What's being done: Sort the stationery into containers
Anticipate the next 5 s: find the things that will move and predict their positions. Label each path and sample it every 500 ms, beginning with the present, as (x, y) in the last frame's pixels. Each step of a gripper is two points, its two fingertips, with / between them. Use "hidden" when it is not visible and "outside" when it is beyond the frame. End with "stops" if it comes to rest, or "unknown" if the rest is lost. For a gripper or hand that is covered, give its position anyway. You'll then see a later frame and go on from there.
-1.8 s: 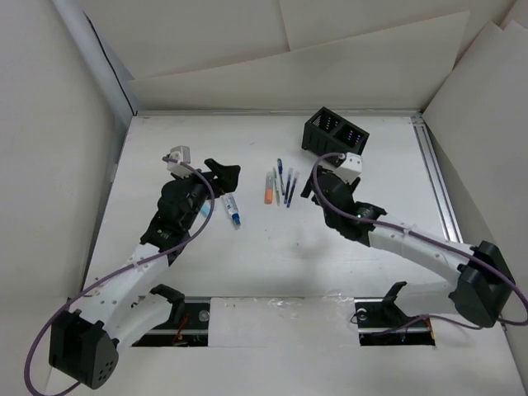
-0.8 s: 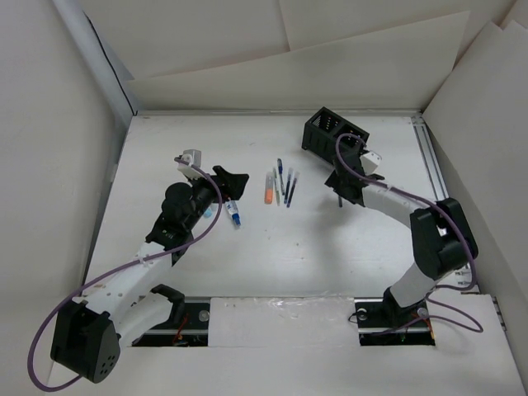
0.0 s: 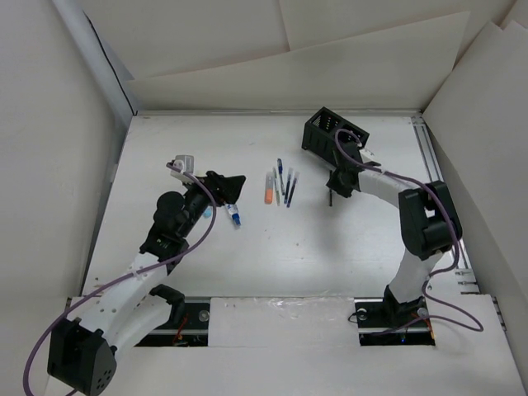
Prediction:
dark grey pen: (331, 190) (324, 194) (314, 208) (310, 219) (311, 219) (312, 213) (325, 172) (344, 116) hidden hidden hidden
robot's left gripper: (223, 175)/(244, 176) (224, 176)/(245, 177) (224, 177)/(244, 178) (226, 178)/(246, 179) (226, 178)/(246, 178) (227, 178)/(247, 178) (229, 179)/(249, 180) (236, 181)/(255, 183) stops
robot's right gripper: (332, 188)/(338, 192) (327, 195)/(328, 196) (312, 216)/(312, 216) (306, 214)/(318, 217) (305, 205)/(314, 206) (308, 199)/(308, 199) (330, 143)/(330, 143) (365, 84)/(365, 84) (344, 83)/(344, 83) (333, 96)/(345, 101) (319, 107)/(319, 107)

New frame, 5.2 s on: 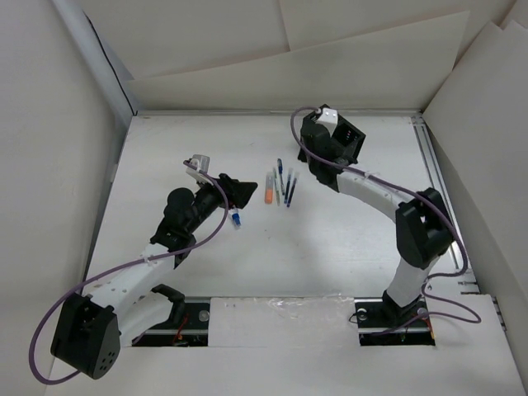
navy pen with clear cap: (293, 190) (293, 190) (294, 190) (296, 190) (313, 163) (333, 119) hidden hidden hidden (330, 126) (330, 126)
robot's right gripper: (306, 146)/(306, 146) (294, 174)/(301, 174) (295, 178)/(301, 179) (299, 178)/(300, 178) (308, 157)/(308, 157) (354, 82)/(355, 82) (344, 85)/(344, 86) (337, 97)/(339, 97) (329, 95)/(336, 98) (290, 156)/(302, 157) (290, 169)/(298, 169)

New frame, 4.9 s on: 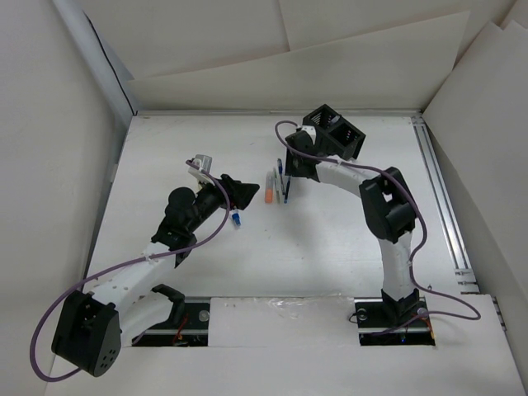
blue pen with clear cap: (288, 186) (290, 185) (298, 173) (321, 134) hidden hidden hidden (328, 127) stops
clear pen with blue cap: (281, 177) (281, 177) (281, 177) (281, 177) (281, 177) (281, 177) (281, 177) (281, 177) (281, 177) (284, 177) (292, 172)
robot's right gripper: (290, 170)/(300, 171) (291, 172)/(293, 172) (300, 172)/(300, 172) (339, 91)/(339, 91) (351, 88)/(351, 88) (341, 102)/(341, 102) (340, 95)/(349, 100) (290, 142)/(290, 142) (277, 159)/(286, 159) (280, 161)/(287, 161) (291, 164)/(291, 164)

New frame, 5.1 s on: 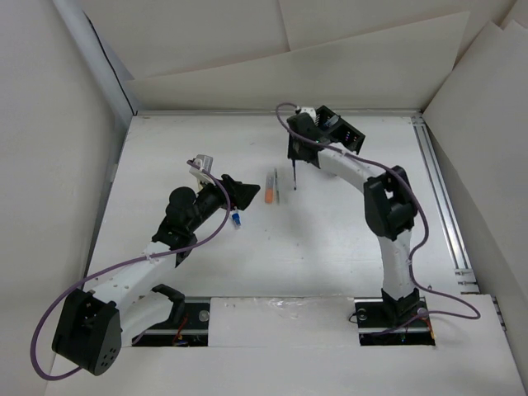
clear pen with blue cap: (295, 171) (328, 99) hidden hidden hidden (320, 123) (320, 123) (320, 123) (320, 123) hidden (320, 123)
white and green pen: (276, 186) (276, 186) (276, 186) (276, 186) (276, 186) (276, 186) (277, 186) (277, 186) (291, 172) (314, 140) (329, 122)
robot's right gripper: (295, 152)/(295, 152) (346, 69)/(346, 69) (344, 86)/(344, 86) (325, 104)/(337, 108) (314, 104)/(314, 104) (277, 179)/(280, 178) (273, 174)/(277, 173) (275, 169)/(279, 169) (284, 172)/(284, 172) (343, 88)/(343, 88) (347, 87)/(347, 87)

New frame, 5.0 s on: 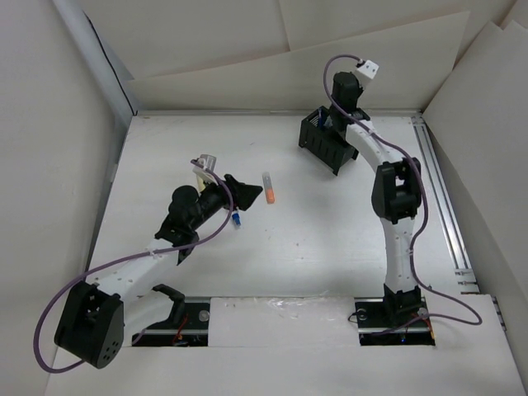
glue bottle with blue cap: (232, 209) (232, 209) (232, 209) (232, 209) (232, 209) (232, 209) (232, 209) (243, 210) (329, 127) (349, 127) hidden
robot's left gripper: (245, 184)/(261, 187) (245, 185)/(262, 188) (243, 181)/(259, 184) (216, 179)/(233, 177) (200, 183)/(216, 175) (193, 186)/(208, 178) (192, 185)/(207, 178) (191, 186)/(206, 179) (195, 186)/(210, 179) (199, 186)/(215, 180) (200, 186)/(216, 179)
robot's right gripper: (347, 87)/(347, 87) (330, 104)/(335, 106) (326, 89)/(330, 90) (261, 168)/(261, 168) (244, 180)/(257, 176) (222, 191)/(236, 186) (224, 198)/(234, 194) (232, 197)/(239, 195) (330, 103)/(337, 107) (365, 100)/(372, 105) (355, 107)/(362, 111)

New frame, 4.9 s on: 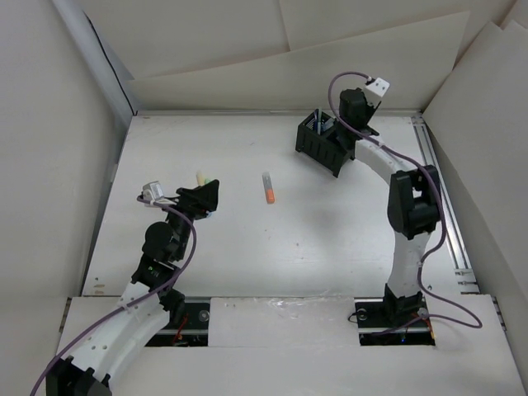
orange highlighter: (268, 188) (268, 188) (268, 188) (268, 188) (268, 188) (271, 188) (278, 183) (329, 140) hidden hidden hidden
robot's right gripper: (359, 105)/(367, 109) (344, 109)/(358, 116) (327, 104)/(327, 104) (267, 175)/(281, 173) (262, 173)/(271, 172) (264, 177)/(272, 175) (268, 179)/(273, 178) (325, 115)/(331, 116) (361, 102)/(365, 104) (350, 108)/(354, 110) (348, 116)/(356, 119)

